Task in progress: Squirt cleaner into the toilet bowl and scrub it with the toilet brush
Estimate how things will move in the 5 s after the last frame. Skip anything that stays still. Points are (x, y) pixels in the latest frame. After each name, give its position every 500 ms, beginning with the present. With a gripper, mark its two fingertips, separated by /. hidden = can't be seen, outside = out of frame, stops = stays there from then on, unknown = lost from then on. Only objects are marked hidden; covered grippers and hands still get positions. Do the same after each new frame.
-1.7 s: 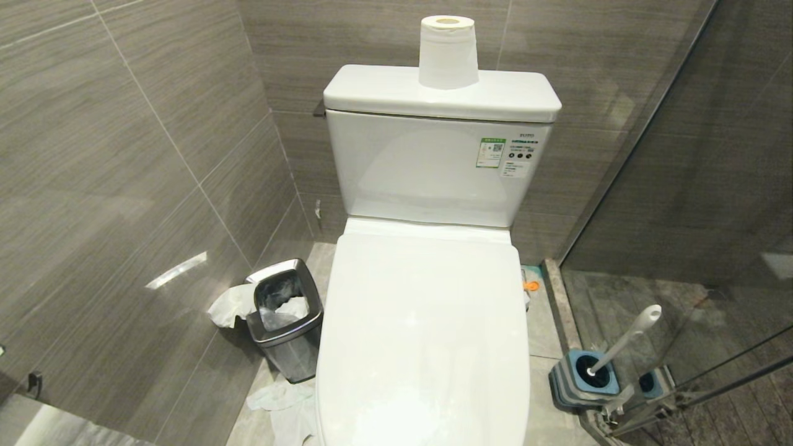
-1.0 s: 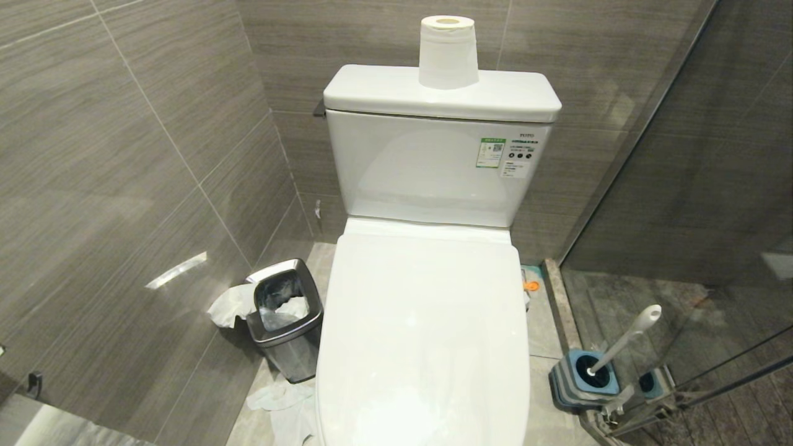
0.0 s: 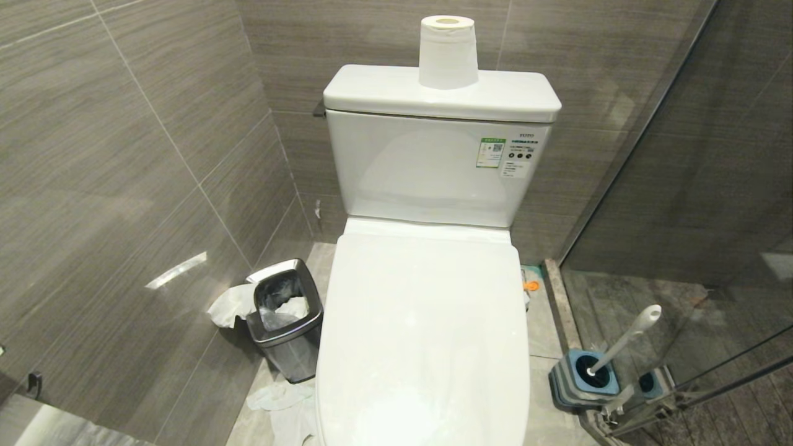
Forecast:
robot's left gripper: outside outside outside (74, 343)/(76, 344) (139, 361)/(141, 363) (175, 402)/(176, 404) outside outside outside (300, 438)/(301, 439) (289, 410)/(289, 410)

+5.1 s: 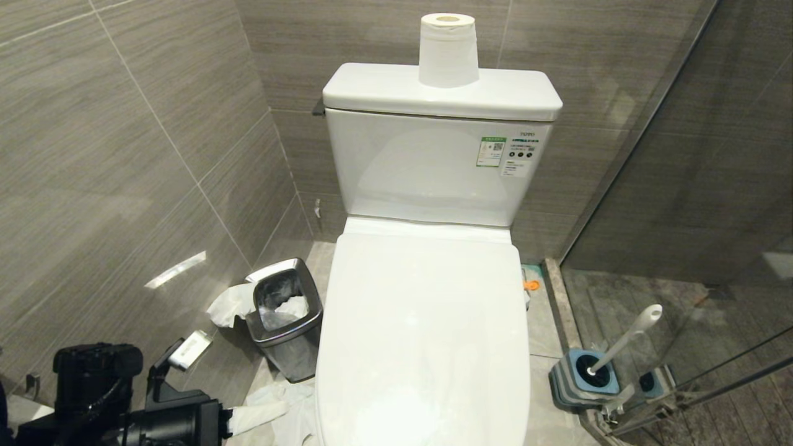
robot's left gripper: (286, 408)/(286, 408) (268, 415)/(268, 415) (246, 405)/(246, 404) (228, 406)/(228, 406) (238, 428)/(238, 428) (241, 426)/(242, 426) (245, 427)/(245, 427) (246, 429)/(246, 429) (260, 438)/(260, 438) (264, 435)/(264, 435) outside/(265, 445)

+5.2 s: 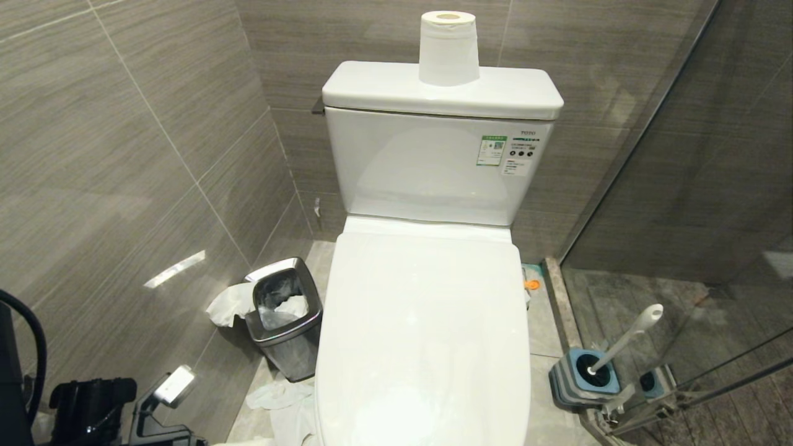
robot's left gripper: outside outside outside outside (301, 415)/(313, 403) (308, 416)/(326, 405) (313, 422)/(332, 412) (315, 423)/(335, 415) (320, 424)/(340, 418) (329, 428)/(351, 429) (339, 434)/(360, 433)

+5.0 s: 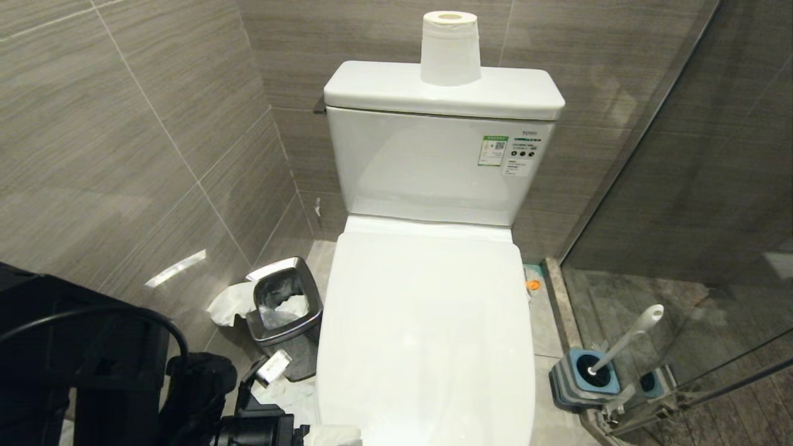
white toilet lid and seat: (426, 354) (429, 353) (433, 344) (437, 329) (438, 306) (439, 275) (440, 244) (442, 212) (443, 179) (443, 153) (442, 132)
robot's left gripper: (339, 434)/(360, 433) (344, 416)/(359, 408) (341, 379)/(343, 361) (346, 349)/(330, 324) (382, 338)/(380, 319) (381, 294)/(381, 278) (375, 262)/(367, 242) (386, 213)/(392, 200) (377, 149)/(381, 121) (381, 111)/(392, 84) (397, 64)/(412, 42)

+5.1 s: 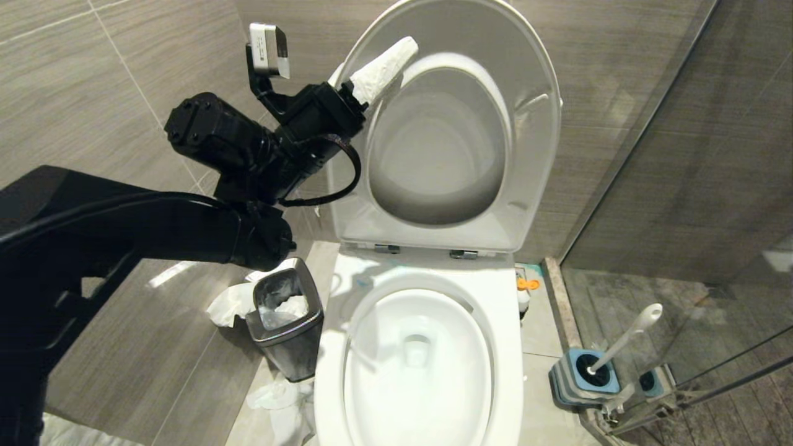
robot's left gripper: (396, 63)/(412, 42) (389, 82)/(405, 71) (392, 100)/(407, 91) (379, 92)/(395, 83) (380, 1)/outside outside (7, 21)/outside outside outside stops

